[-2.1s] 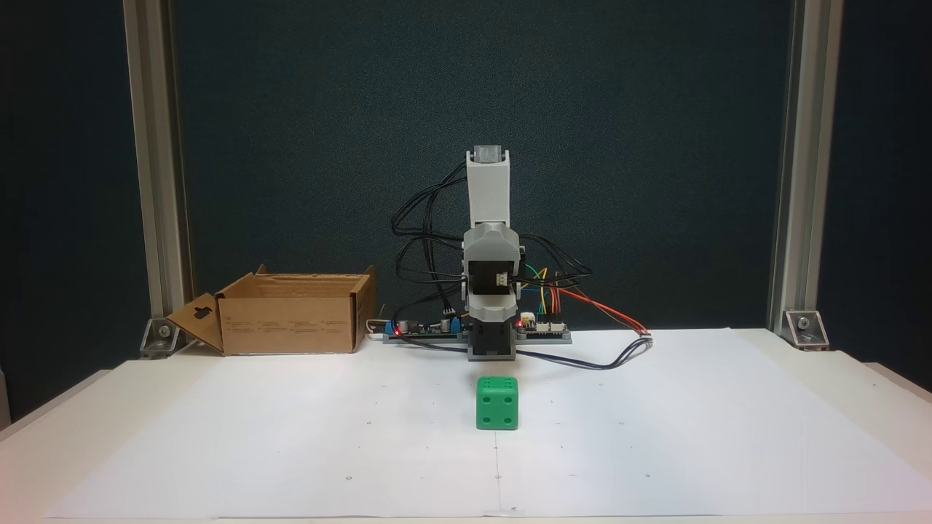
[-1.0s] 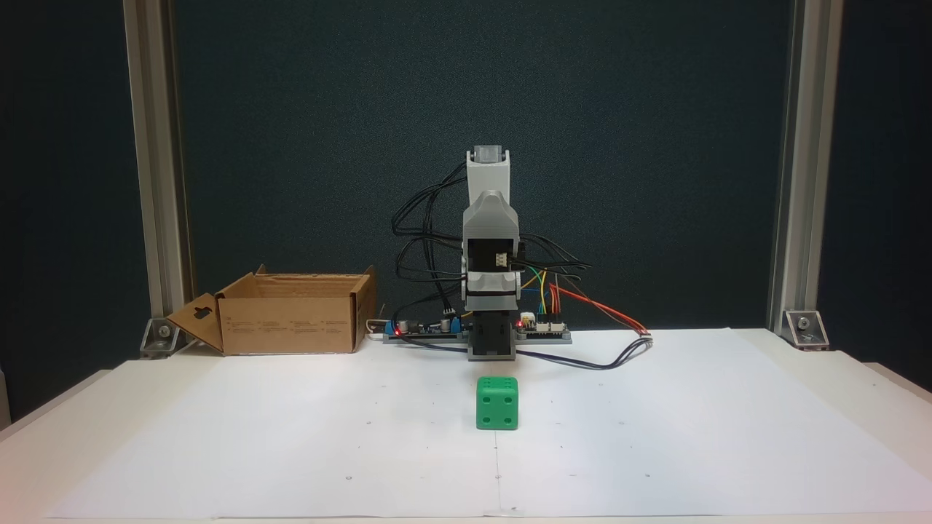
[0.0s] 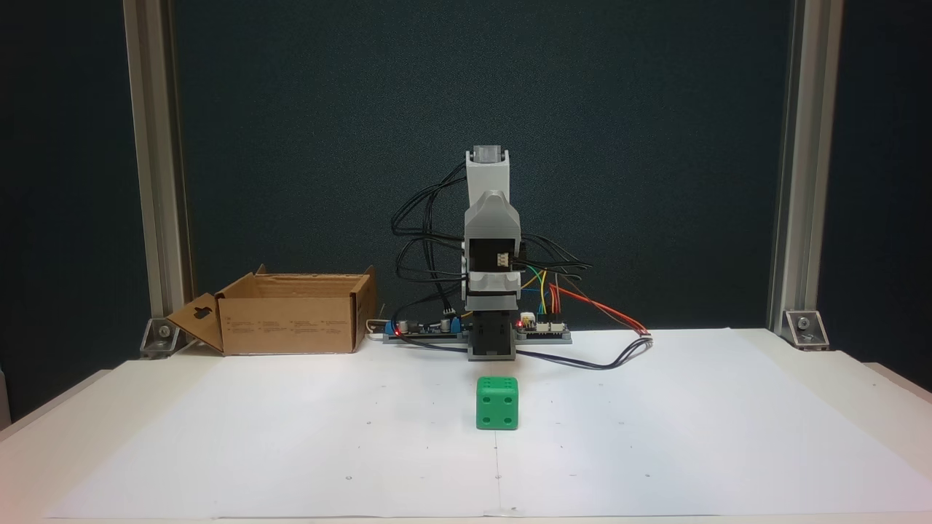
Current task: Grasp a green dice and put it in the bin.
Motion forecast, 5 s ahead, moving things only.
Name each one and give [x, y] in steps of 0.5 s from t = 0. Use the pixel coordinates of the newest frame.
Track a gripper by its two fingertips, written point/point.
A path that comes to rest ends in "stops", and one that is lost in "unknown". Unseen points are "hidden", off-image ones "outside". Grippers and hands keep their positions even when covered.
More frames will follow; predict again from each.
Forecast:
gripper: [497, 195]/[501, 258] [496, 197]/[498, 265] [491, 123]/[494, 189] [493, 295]/[494, 293] [491, 305]/[493, 300] [491, 316]/[493, 311] [491, 326]/[494, 320] [486, 347]/[495, 335] [491, 375]/[500, 359] [493, 391]/[501, 372] [493, 397]/[501, 376]

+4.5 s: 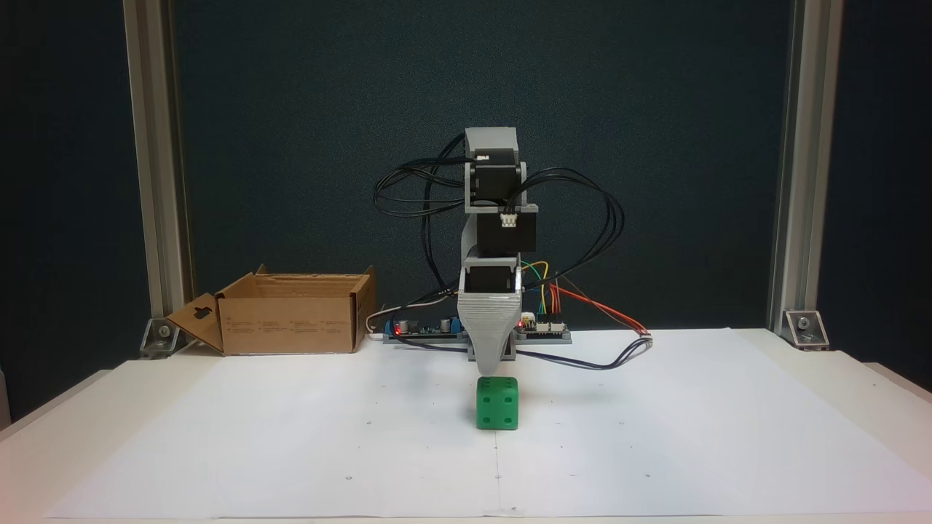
green dice: [498, 403] [498, 403] [498, 403] [498, 403] [498, 403] [498, 403] [498, 404] [498, 404] [498, 339] [472, 277] [381, 256]
gripper: [493, 391]/[501, 372] [493, 397]/[501, 376] [496, 415]/[503, 390] [497, 435]/[504, 408] [497, 445]/[504, 418] [494, 452]/[501, 424] [491, 452]/[499, 426] [494, 444]/[499, 430] [495, 396]/[500, 385] [486, 299]/[492, 297] [306, 257]/[329, 264]

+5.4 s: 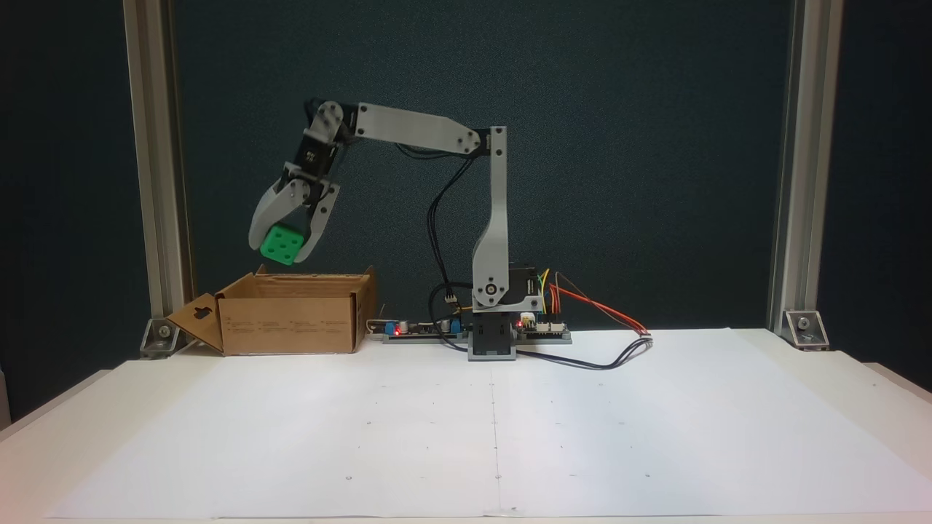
green dice: [282, 245] [306, 268] [316, 281] hidden hidden hidden hidden hidden hidden hidden hidden
gripper: [248, 238]/[270, 248] [280, 267]/[301, 272] [290, 282]/[312, 285] [288, 290]/[309, 295] [195, 242]/[234, 271] [200, 94]/[228, 159] [431, 49]/[435, 129] [478, 135]/[480, 209] [485, 164]/[486, 237] [487, 178]/[487, 245] [488, 199]/[488, 263]

